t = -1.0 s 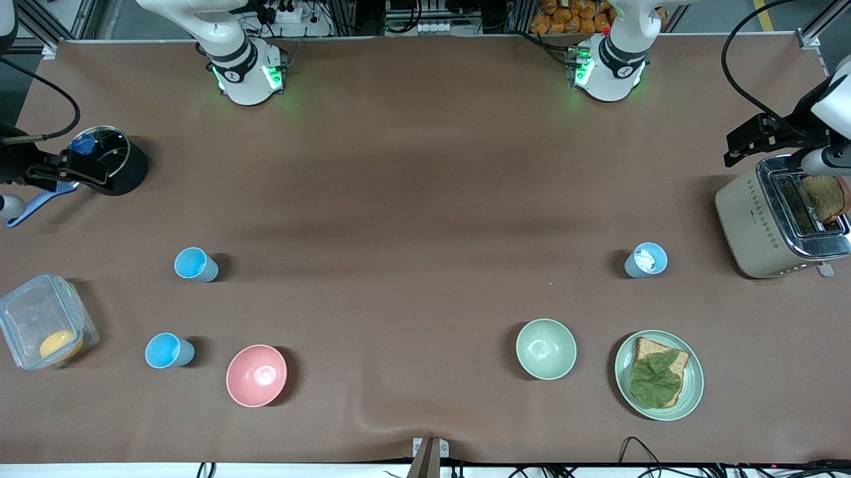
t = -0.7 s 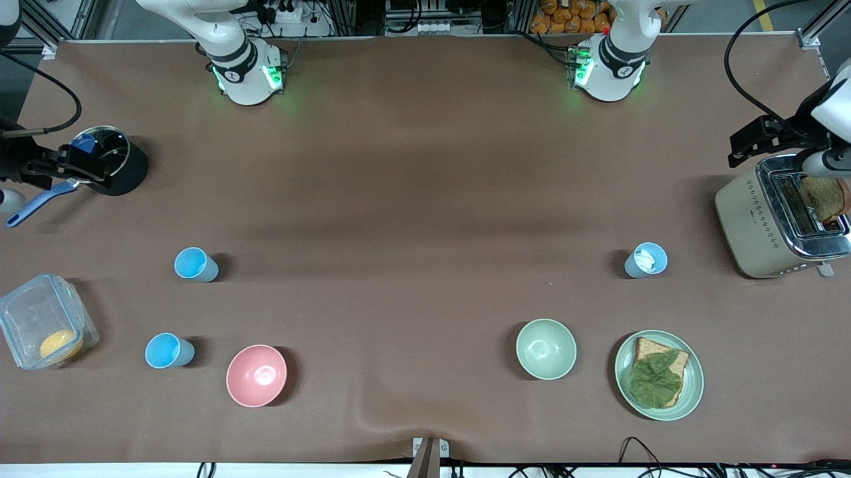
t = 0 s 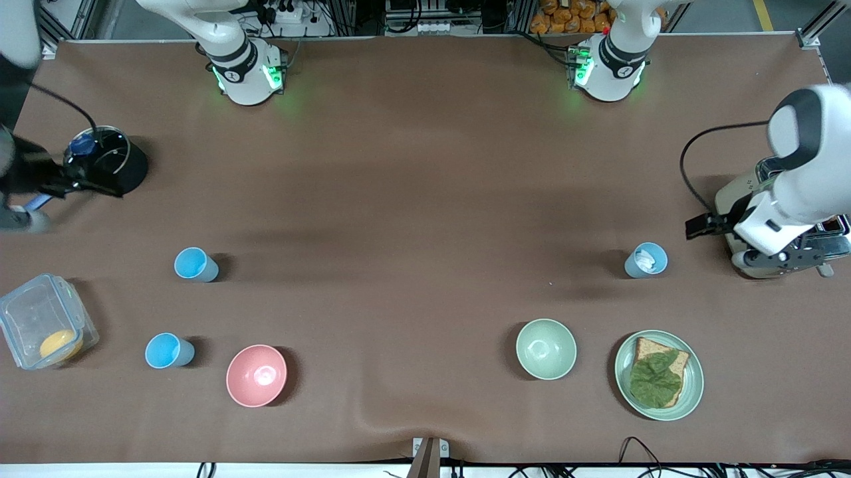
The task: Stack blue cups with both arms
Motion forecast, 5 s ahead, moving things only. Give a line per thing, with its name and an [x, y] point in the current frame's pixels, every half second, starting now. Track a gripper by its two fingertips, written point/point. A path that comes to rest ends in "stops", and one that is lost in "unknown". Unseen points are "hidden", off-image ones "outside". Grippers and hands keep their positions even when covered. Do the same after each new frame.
empty blue cup: [197, 266] [197, 266] [197, 266] [200, 269] [206, 273] [212, 278] [228, 271] [251, 260] [334, 241] [387, 224] [403, 211]
blue cup with white contents: [646, 260] [646, 260] [646, 260] [600, 249] [529, 232] [457, 214] [436, 211] [425, 210] stops
robot's left gripper: [690, 236]/[733, 235] [658, 250]/[695, 249] [648, 265]/[671, 264] [655, 267]/[657, 267] [574, 260]/[575, 260] [465, 216]/[466, 217] [433, 213]/[440, 214] [419, 220]/[451, 219] [507, 216]/[551, 206] [644, 194]/[698, 187] [712, 176]/[770, 175]
robot's right gripper: [67, 194]/[120, 193] [96, 255]/[139, 259] [127, 264]/[163, 269] [152, 269]/[187, 273] [163, 271]/[188, 273] [196, 281]/[197, 281] [192, 272]/[193, 272] [231, 264]/[231, 264] [312, 245]/[313, 245] [403, 204]/[403, 204] [409, 181]/[410, 182]

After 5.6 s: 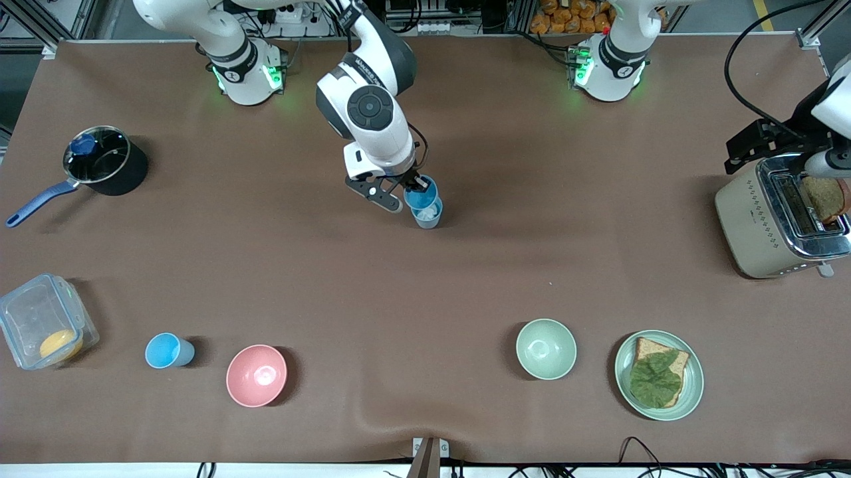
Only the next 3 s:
robot's left gripper: [730, 169]/[788, 170] [736, 163]/[795, 162] [754, 162]/[813, 160] [762, 156]/[822, 153] [771, 152]/[829, 148] stops
robot's right gripper: [408, 187]/[409, 187] [409, 193]/[410, 193] [401, 191]/[418, 201] [357, 199]/[392, 214] [232, 222]/[274, 227] [158, 200]/[204, 202] [124, 176]/[174, 174]

